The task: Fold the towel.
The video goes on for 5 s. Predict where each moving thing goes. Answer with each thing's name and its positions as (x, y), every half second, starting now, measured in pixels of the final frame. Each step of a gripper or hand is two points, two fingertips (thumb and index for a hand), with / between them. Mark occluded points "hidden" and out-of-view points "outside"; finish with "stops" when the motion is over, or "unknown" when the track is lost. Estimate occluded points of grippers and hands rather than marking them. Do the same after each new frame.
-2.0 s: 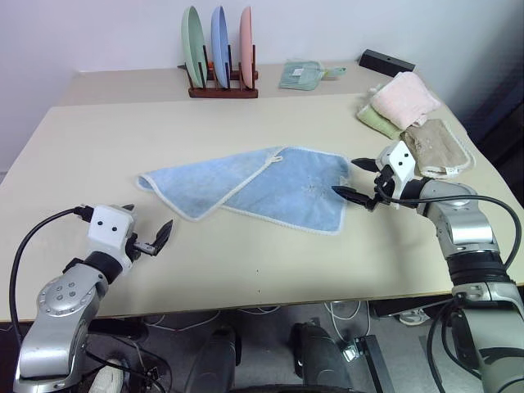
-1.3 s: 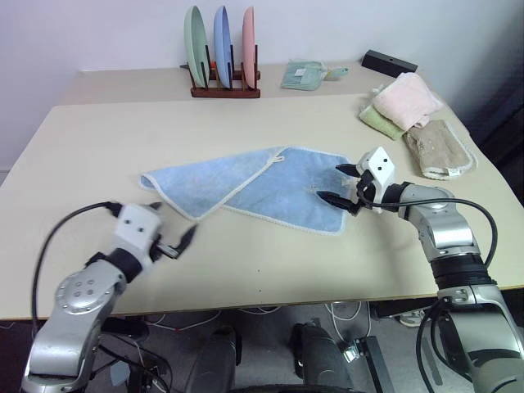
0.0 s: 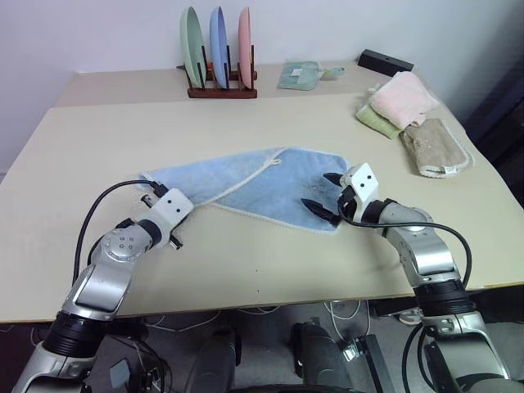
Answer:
blue towel: (257, 186) (258, 189) (253, 194) (249, 195) (243, 196) (243, 196) (243, 196) (243, 196) (255, 188) (219, 64) (242, 182)
left gripper: (182, 209)/(187, 213) (150, 197)/(153, 201) (138, 203)/(141, 206) (138, 205)/(142, 208) (141, 206)/(145, 210) (144, 208)/(148, 210) (144, 209)/(148, 211) (144, 210)/(148, 212) (139, 179)/(142, 182) (80, 41)/(84, 44) (119, 193)/(123, 195)
right gripper: (323, 174)/(300, 198) (335, 147)/(314, 176) (333, 149)/(320, 181) (341, 153)/(330, 187) (343, 158)/(332, 191) (336, 151)/(327, 188) (334, 153)/(324, 188) (327, 165)/(327, 172) (339, 146)/(338, 151) (368, 28)/(368, 34) (362, 173)/(362, 177)
human hand: outside outside outside outside outside outside (502, 120)/(504, 124) (470, 105)/(474, 111) (465, 103)/(469, 111) outside (455, 97)/(458, 103)

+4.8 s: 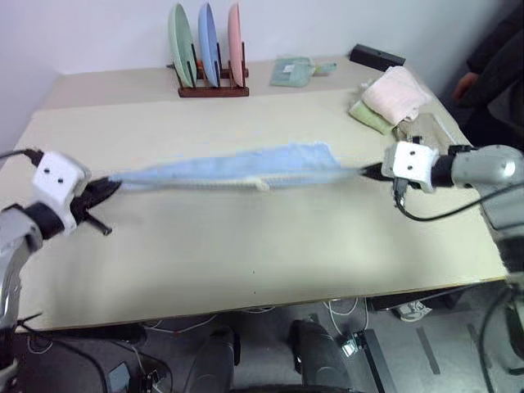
blue towel: (242, 170) (244, 201) (244, 202) (244, 201) (244, 201) (244, 201) (244, 201) (244, 201) (280, 199) (284, 201) (283, 202)
left gripper: (118, 179)/(122, 182) (120, 213)/(124, 215) (135, 210)/(139, 211) (122, 196)/(136, 197) (110, 182)/(133, 183) (148, 179)/(172, 189) (199, 192)/(219, 207) (249, 204)/(266, 225) (251, 203)/(268, 225) (250, 205)/(266, 226) (248, 207)/(264, 228)
right gripper: (359, 170)/(359, 173) (365, 179)/(365, 183) (338, 166)/(338, 170) (354, 149)/(343, 165) (369, 132)/(347, 161) (372, 154)/(353, 173) (358, 172)/(351, 184) (345, 189)/(348, 196) (369, 170)/(371, 175) (324, 196)/(325, 200) (320, 196)/(311, 212)
human hand: (454, 96)/(457, 102) (456, 99)/(459, 105) (453, 95)/(456, 102) (454, 96)/(457, 103) (456, 98)/(458, 104) (462, 100)/(465, 106) (461, 100)/(464, 106) (461, 101)/(463, 106) (452, 97)/(455, 103) (461, 101)/(463, 107) (463, 102)/(466, 108)

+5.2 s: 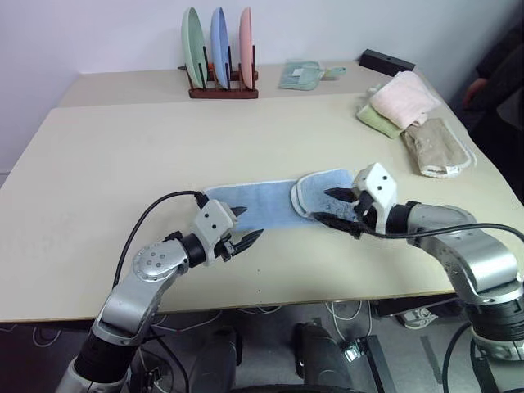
blue towel: (283, 202) (283, 202) (283, 202) (283, 202) (275, 202) (258, 203) (249, 206) (242, 208) stops
left gripper: (247, 208)/(264, 229) (249, 210)/(267, 228) (211, 241)/(242, 250) (216, 217)/(224, 228) (201, 207)/(202, 214) (196, 205)/(199, 211) (236, 212)/(240, 216) (264, 217)/(268, 219) (236, 206)/(260, 221) (197, 183)/(210, 187) (210, 206)/(222, 211)
right gripper: (323, 192)/(310, 214) (312, 198)/(314, 201) (320, 159)/(306, 184) (297, 172)/(285, 205) (285, 181)/(272, 218) (285, 187)/(272, 224) (290, 186)/(275, 222) (299, 189)/(284, 223) (304, 182)/(291, 210) (277, 182)/(276, 186) (269, 208)/(267, 212)

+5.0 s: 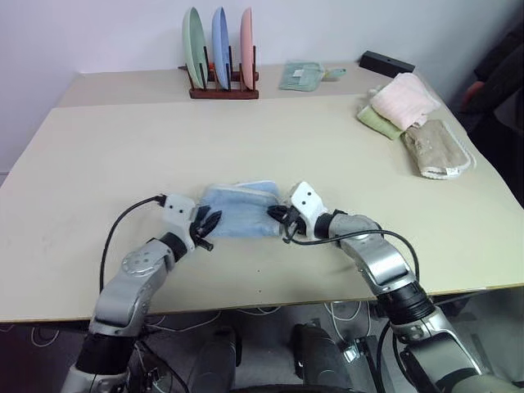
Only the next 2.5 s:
blue towel: (241, 210) (239, 210) (237, 210) (288, 202) (351, 193) (402, 185)
left gripper: (210, 206)/(222, 211) (201, 215)/(213, 221) (192, 223)/(204, 230) (204, 218)/(215, 225) (218, 211)/(228, 219) (213, 196)/(224, 204)
right gripper: (269, 208)/(267, 212) (262, 206)/(264, 210) (256, 203)/(260, 209) (321, 193)/(324, 204) (400, 181)/(403, 199) (456, 159)/(461, 187)

